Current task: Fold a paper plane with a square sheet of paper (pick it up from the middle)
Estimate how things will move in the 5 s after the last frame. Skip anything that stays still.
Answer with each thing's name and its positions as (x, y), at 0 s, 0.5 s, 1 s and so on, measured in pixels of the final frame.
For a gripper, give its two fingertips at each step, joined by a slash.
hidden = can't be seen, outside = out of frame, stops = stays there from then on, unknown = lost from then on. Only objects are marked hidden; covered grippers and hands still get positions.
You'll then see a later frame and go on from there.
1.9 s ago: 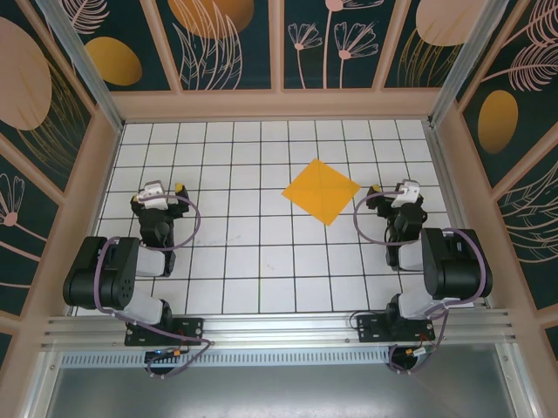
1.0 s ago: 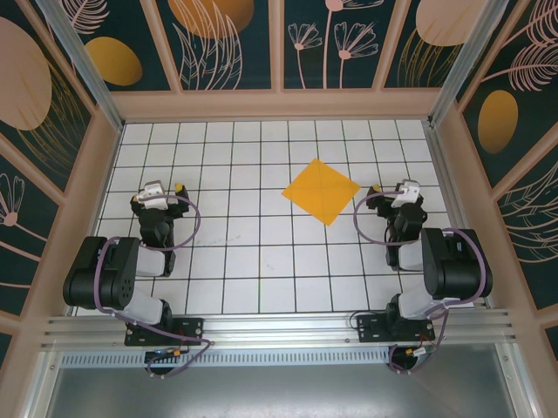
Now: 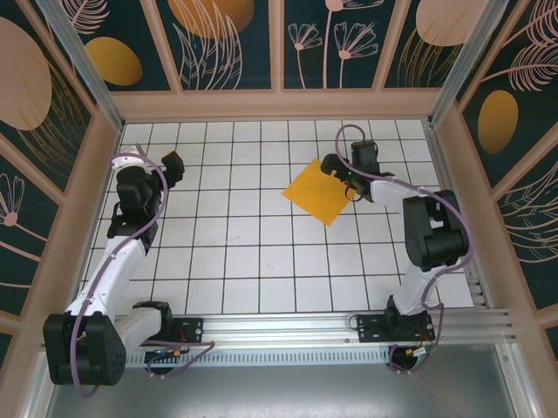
orange square paper sheet: (321, 191) (320, 194) (316, 210) (314, 217) stops
robot's left gripper: (141, 167)/(170, 154) (144, 173)/(173, 160) (148, 175)/(176, 163) (153, 175)/(181, 163) (156, 176)/(184, 165) (156, 178)/(184, 166) (155, 178)/(183, 166) (154, 180)/(182, 168) (155, 180)/(183, 169) (155, 181)/(183, 170) (170, 182)/(196, 172)
robot's right gripper: (328, 164)/(352, 175) (323, 173)/(344, 186) (311, 215)/(334, 228) (302, 192)/(330, 199) (299, 209)/(328, 210) (300, 213)/(328, 213) (302, 213)/(328, 214) (304, 212)/(326, 213) (302, 211)/(329, 212) (300, 219)/(326, 221) (307, 217)/(318, 218)

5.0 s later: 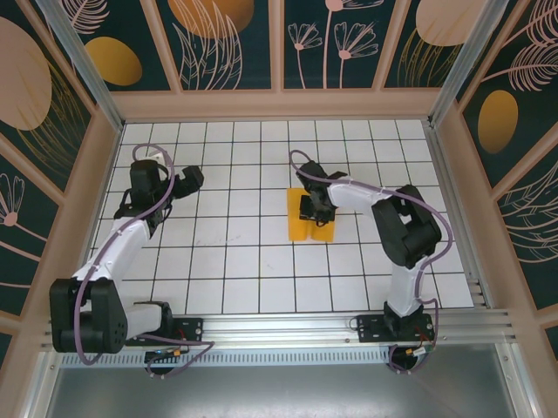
orange square paper sheet: (311, 214) (276, 206) (290, 212) (292, 209) (294, 208) (294, 208) (296, 210) (297, 210) stops
robot's left gripper: (170, 182)/(196, 172) (212, 195)/(229, 185) (236, 206)/(250, 197) (256, 211)/(268, 204) (274, 207)/(281, 202) (280, 205)/(283, 202) (287, 205)/(287, 205) (287, 207)/(287, 207) (285, 211)/(287, 210) (266, 199)/(276, 195) (257, 206)/(267, 202)
robot's right gripper: (307, 217)/(317, 218) (280, 208)/(285, 210) (293, 214)/(307, 218) (298, 211)/(312, 215) (298, 210)/(312, 215) (298, 210)/(311, 215) (305, 200)/(318, 206) (303, 206)/(317, 213) (302, 210)/(313, 215) stops

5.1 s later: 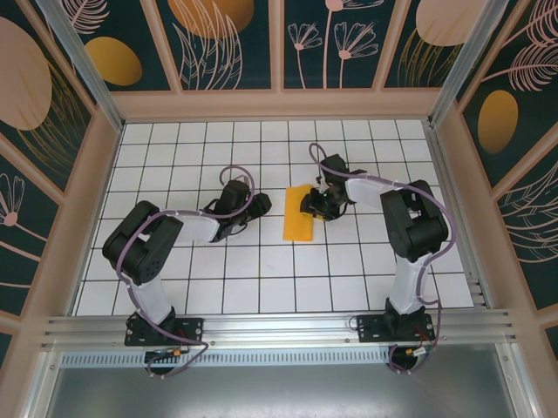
robot's left gripper: (257, 206)/(267, 201) (260, 204)/(270, 200) (263, 205)/(272, 201) (268, 206)/(277, 203) (274, 206)/(281, 203) (290, 205)/(293, 204) (292, 209)/(294, 208) stops
robot's right gripper: (304, 214)/(314, 218) (304, 215)/(315, 219) (304, 215)/(315, 219) (304, 216)/(315, 219) (304, 216)/(315, 219) (304, 216)/(315, 219) (304, 217)/(315, 219) (304, 216)/(315, 219) (317, 206)/(328, 211) (304, 205)/(305, 206) (305, 213)/(305, 213)

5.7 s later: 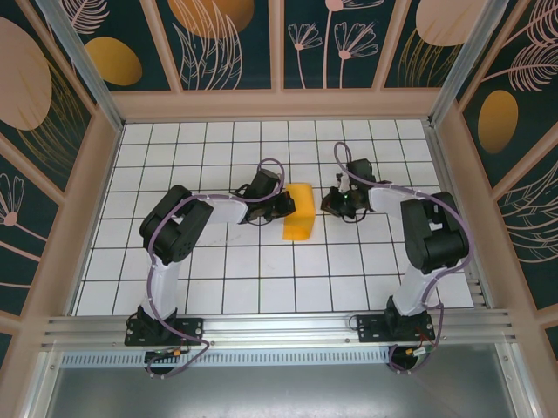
robot's right gripper: (322, 208)/(322, 209) (307, 209)/(308, 209) (318, 198)/(319, 198) (305, 194)/(305, 194) (315, 193)/(316, 193) (315, 181)/(315, 182) (314, 188)/(314, 188) (315, 190)/(315, 190) (308, 224)/(308, 224) (314, 237)/(314, 237) (304, 224)/(304, 224)

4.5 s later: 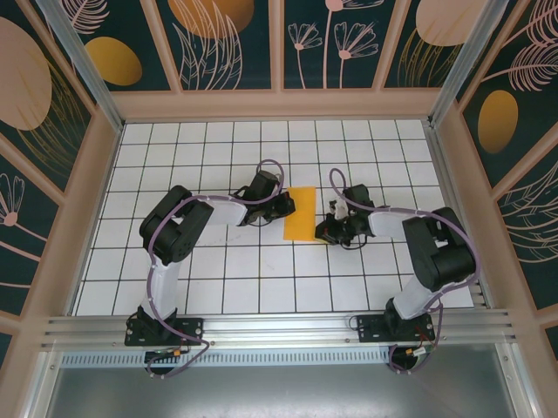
orange square paper sheet: (300, 213) (300, 213) (300, 213) (299, 213) (286, 218) (280, 220) (281, 219) (289, 218) stops
robot's left gripper: (291, 209)/(292, 209) (291, 209)/(292, 208) (291, 209)/(292, 209) (291, 207)/(292, 207) (277, 212)/(277, 212) (274, 207)/(276, 207) (261, 208)/(265, 207) (285, 219)/(287, 219) (292, 226)/(293, 226) (298, 227)/(298, 227) (297, 229)/(297, 229)
robot's right gripper: (314, 237)/(315, 237) (304, 225)/(304, 225) (311, 240)/(311, 241) (315, 218)/(316, 218) (316, 217)/(316, 217) (298, 203)/(298, 204) (291, 198)/(292, 198) (318, 209)/(318, 210) (310, 215)/(310, 215) (304, 223)/(304, 223) (303, 226)/(303, 227)

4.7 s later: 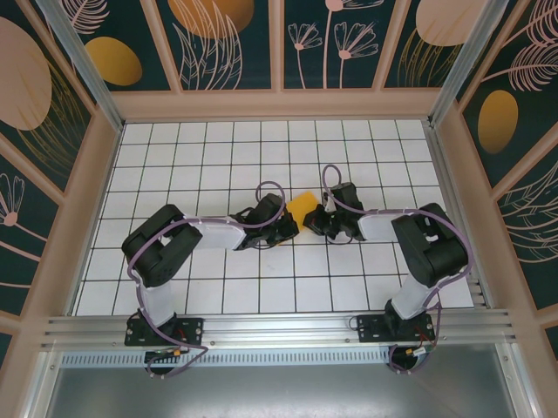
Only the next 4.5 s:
robot's left gripper: (296, 231)/(297, 230) (295, 232)/(296, 232) (294, 232)/(295, 232) (294, 231)/(294, 231) (294, 231)/(294, 231) (294, 231)/(294, 231) (301, 222)/(302, 222) (303, 220)/(303, 220) (303, 223)/(303, 223) (298, 233)/(298, 234)
robot's right gripper: (303, 224)/(303, 224) (303, 227)/(303, 227) (303, 226)/(303, 226) (317, 213)/(317, 214) (325, 203)/(325, 203) (312, 213)/(312, 213) stops

